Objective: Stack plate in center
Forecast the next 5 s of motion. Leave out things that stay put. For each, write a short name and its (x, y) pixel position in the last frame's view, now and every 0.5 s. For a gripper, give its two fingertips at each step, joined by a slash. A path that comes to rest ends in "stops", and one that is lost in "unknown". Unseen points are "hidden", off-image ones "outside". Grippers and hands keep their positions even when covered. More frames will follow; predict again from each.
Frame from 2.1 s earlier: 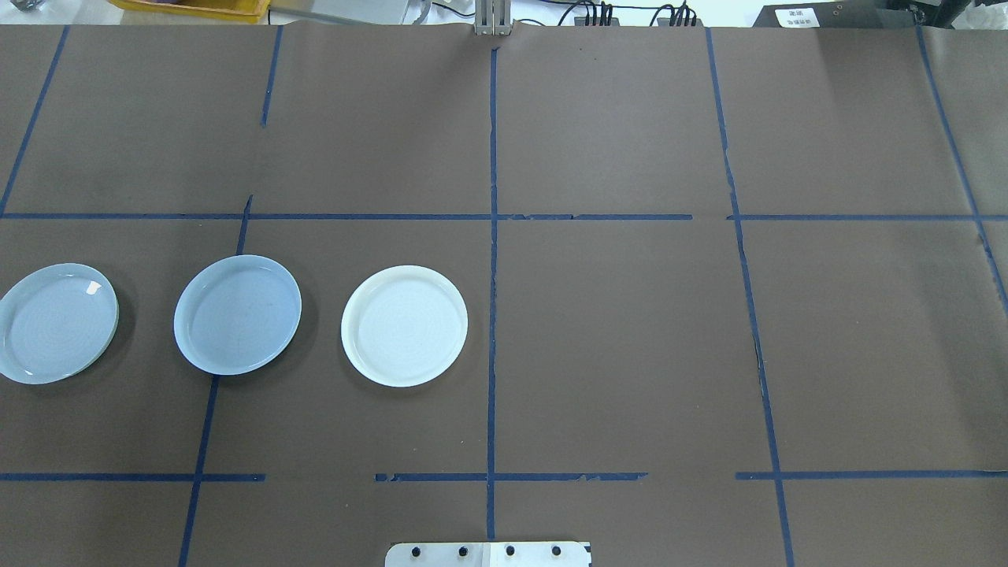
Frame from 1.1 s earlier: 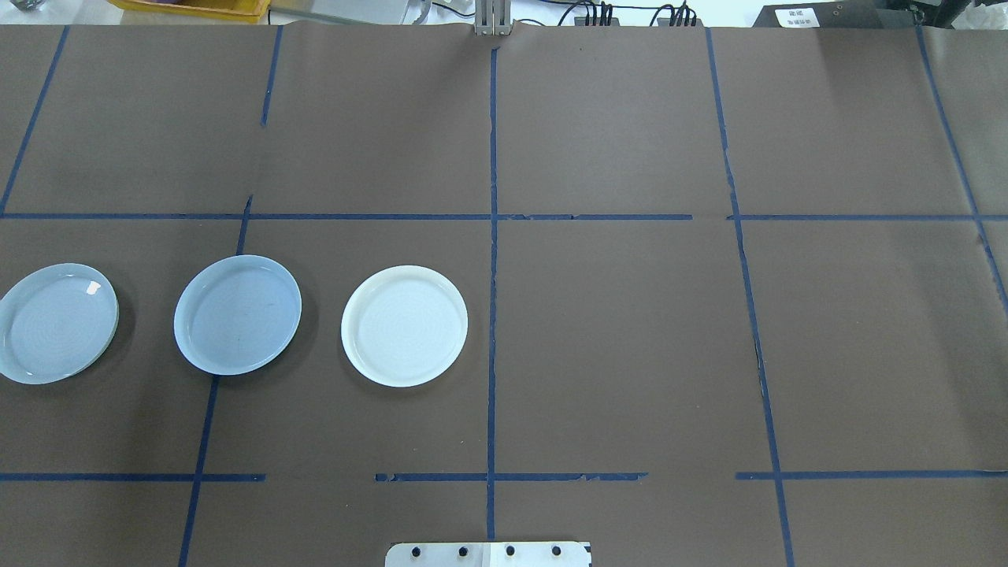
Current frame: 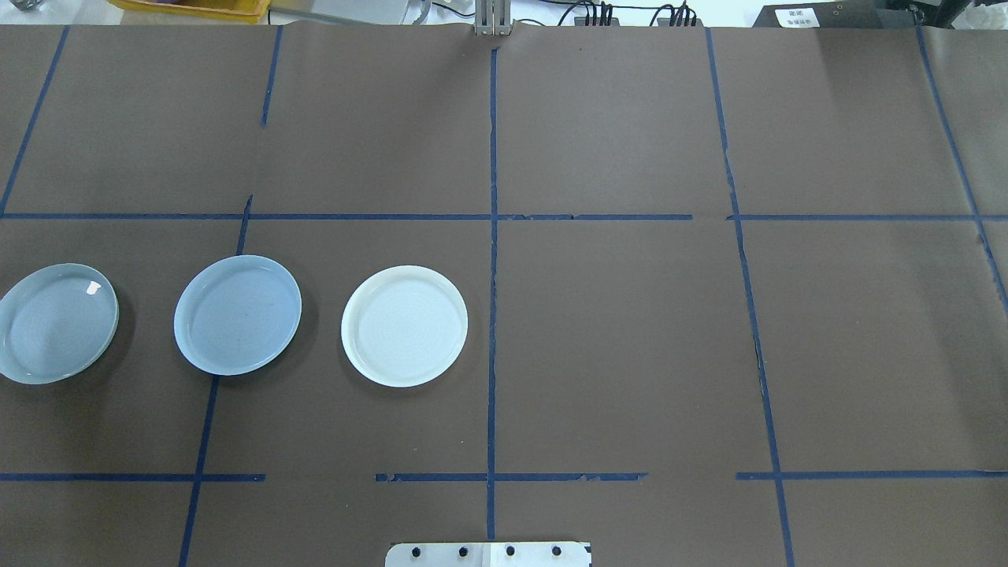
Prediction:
glossy light blue plate: (55, 323) (55, 323) (55, 323) (55, 323) (56, 323) (59, 323) (48, 327) (19, 330) (37, 293) (117, 279) (191, 288)
gripper: outside outside (16, 312)/(0, 334) (21, 317)/(0, 337) (20, 319)/(1, 333) (14, 320)/(4, 327) (11, 320)/(5, 326) outside outside (102, 291)/(96, 296) (136, 301)/(130, 306)

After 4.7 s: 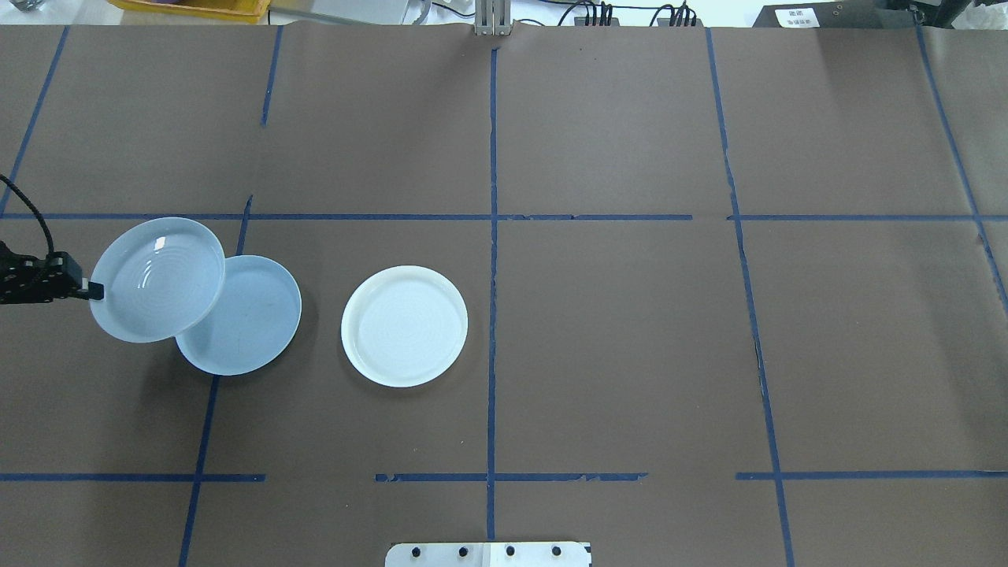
glossy light blue plate: (157, 280) (213, 294) (236, 314) stops
white plate: (405, 326) (405, 326) (405, 326) (405, 326) (405, 326) (405, 326) (405, 326) (405, 326) (406, 326) (409, 318) (400, 302)
gripper: (102, 291)/(96, 296) (158, 307)/(152, 312) (177, 311)/(159, 322) (195, 305)/(146, 328) (294, 286)/(232, 309) (350, 299)/(288, 324) (378, 320)/(319, 344) (375, 325)/(323, 345) (363, 332)/(338, 342) (357, 331)/(348, 334) (342, 317)/(333, 320)

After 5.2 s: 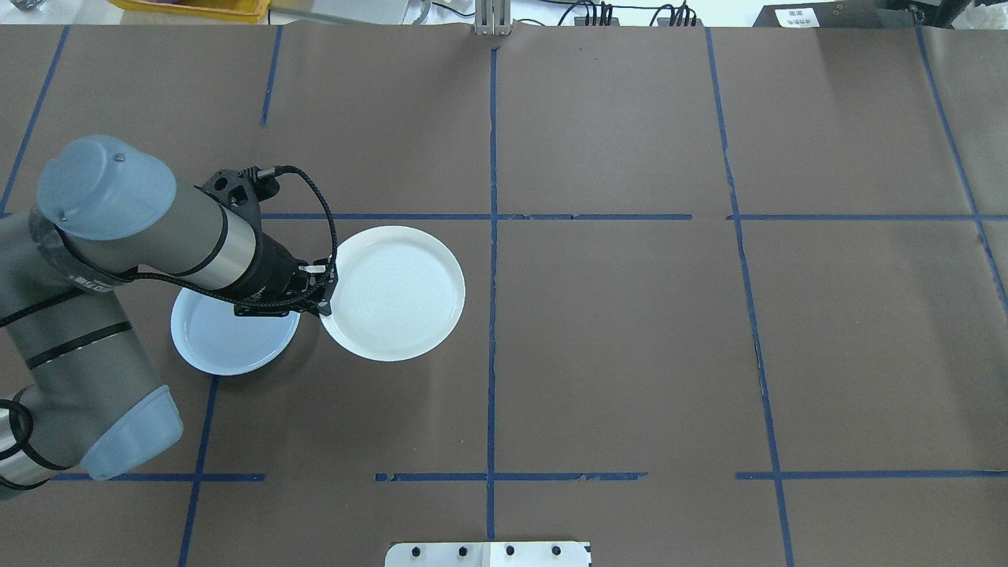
white plate: (392, 293) (352, 284) (295, 292) (249, 294) (231, 297) (231, 307) (235, 312) stops
gripper: (331, 309)/(321, 312) (290, 295)/(282, 299) (233, 300)/(226, 303) (190, 299)/(182, 303) (170, 296)/(163, 301) (166, 291)/(159, 296) (168, 277)/(161, 283) (148, 258)/(141, 263) outside outside outside

